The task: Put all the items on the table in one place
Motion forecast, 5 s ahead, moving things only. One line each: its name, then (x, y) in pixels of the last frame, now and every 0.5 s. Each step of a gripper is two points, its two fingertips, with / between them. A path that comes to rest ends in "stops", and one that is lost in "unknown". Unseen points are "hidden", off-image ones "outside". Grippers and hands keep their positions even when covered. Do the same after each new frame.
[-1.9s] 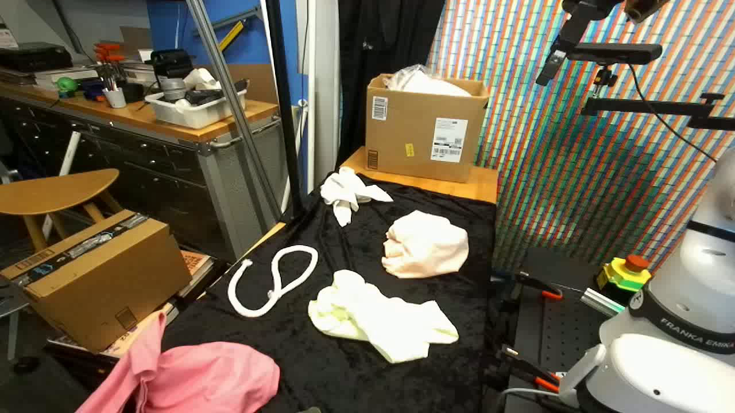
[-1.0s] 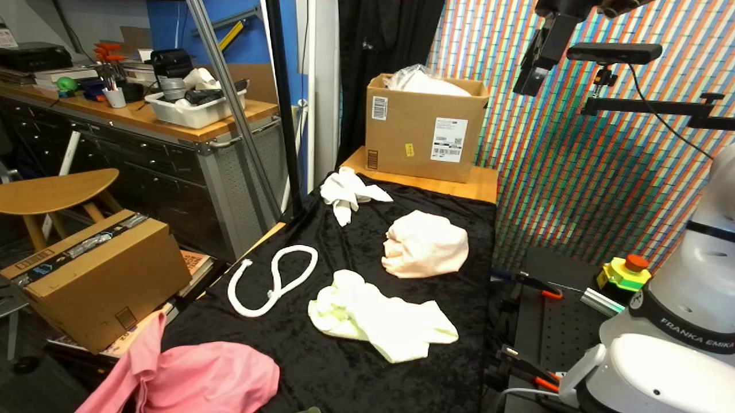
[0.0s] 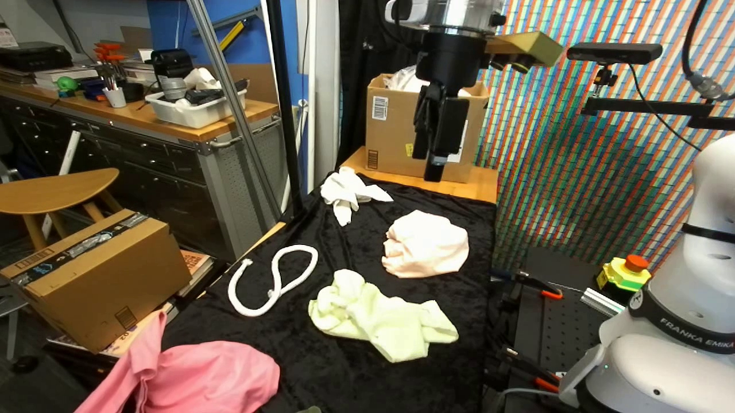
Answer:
gripper: (418, 157)/(431, 178) (361, 204)/(368, 234) (311, 263)/(315, 308) (270, 292)/(269, 345) (219, 312)/(207, 371) (185, 335)/(161, 396) (177, 343)/(142, 402) (167, 346)/(126, 405) (176, 351)/(136, 406) (180, 354)/(142, 406) (169, 376)/(153, 397)

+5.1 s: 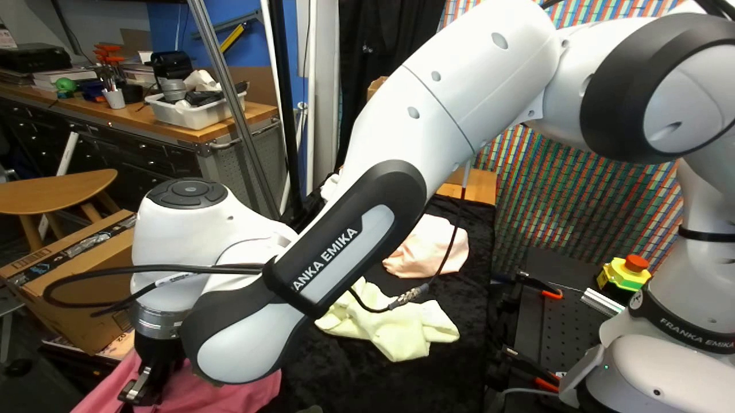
pink cloth: (184, 382) (188, 384) (179, 358) (207, 283) (250, 240) (284, 255) (294, 261) stops
gripper: (167, 381)/(154, 399) (157, 397)/(154, 401) (140, 338)/(137, 343) (181, 240)/(179, 243) (243, 183)/(241, 185) (275, 187)/(273, 190) (288, 183)/(277, 200) (321, 167)/(307, 188) (356, 155)/(343, 172) (363, 142)/(351, 156) (358, 152)/(347, 164)

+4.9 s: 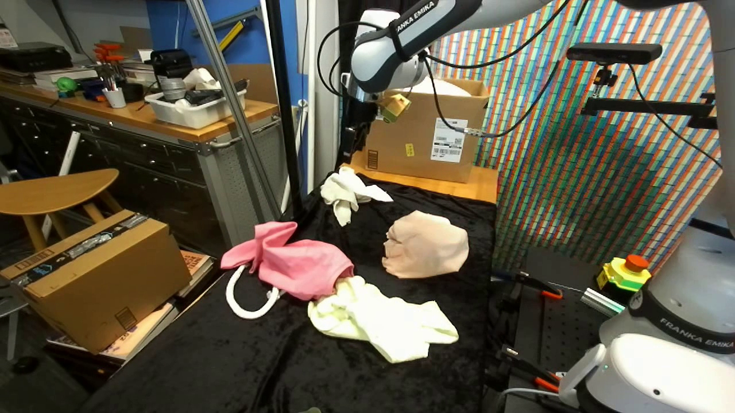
white cloth: (349, 193) (349, 193) (349, 193) (349, 194) (349, 195) (349, 195) (349, 195) (349, 195) (351, 192) (363, 181) (363, 183)
gripper: (358, 150)/(348, 162) (352, 163)/(341, 175) (352, 172)/(340, 183) (354, 179)/(340, 189) (356, 179)/(341, 188) (357, 185)/(342, 194) (353, 190)/(344, 196) (349, 191)/(347, 192) (352, 186)/(350, 187) (366, 170)/(365, 171) (372, 168)/(372, 169)

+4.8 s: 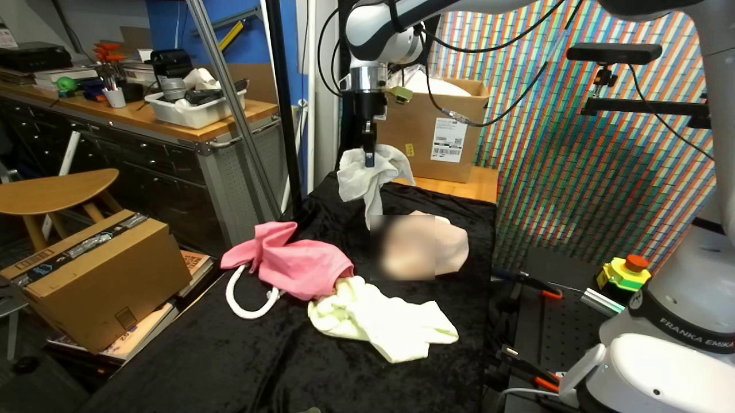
white cloth: (371, 176) (352, 194) (323, 204) (301, 225) (307, 272) stops
gripper: (371, 165)/(371, 166) (355, 178)/(355, 180) (318, 196)/(317, 198) (304, 204)/(302, 206) (311, 204)/(302, 216) (352, 202)/(345, 219) (395, 201)/(388, 216) (424, 209)/(412, 220) (440, 219)/(425, 228) (447, 227)/(432, 235) (449, 226)/(434, 234)

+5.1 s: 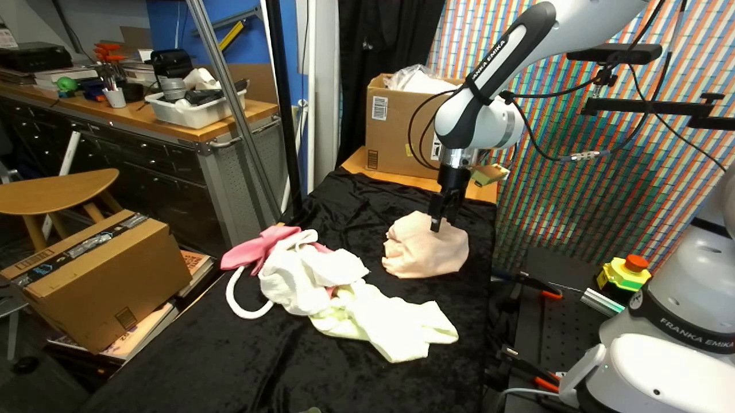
peach cloth: (425, 245) (425, 245) (425, 247) (425, 249) (424, 249) (424, 250) (423, 250) (420, 250) (414, 249) (398, 244) (366, 235)
gripper: (450, 223)/(435, 231) (450, 219)/(437, 228) (441, 230)/(428, 236) (441, 239)/(430, 245) (436, 245)/(427, 252) (432, 247)/(424, 254) (427, 247)/(421, 254) (426, 255)/(424, 257) (426, 249)/(425, 249) (400, 223)/(400, 223) (359, 201)/(359, 201)

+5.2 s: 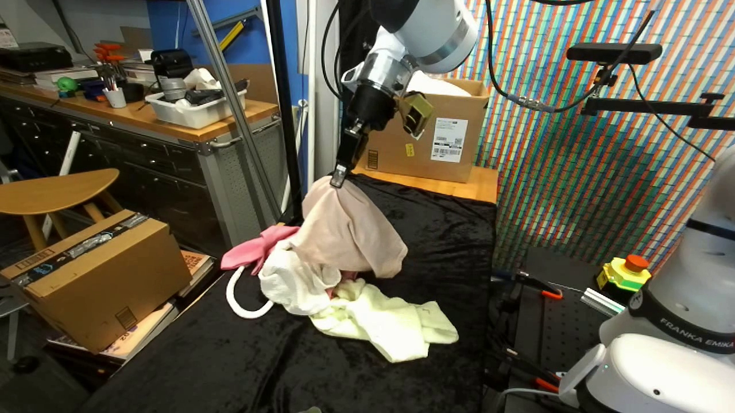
peach cloth: (346, 232) (317, 217) (311, 220) (309, 230) (306, 239) stops
gripper: (337, 187)/(337, 187) (297, 159)/(296, 159) (297, 169)/(295, 169) (312, 182)/(301, 187) (356, 214)/(347, 228) (385, 247)/(379, 266) (381, 269)/(373, 294) (376, 301)/(369, 334) (375, 304)/(368, 339) (368, 309)/(362, 332) (362, 319)/(361, 324)

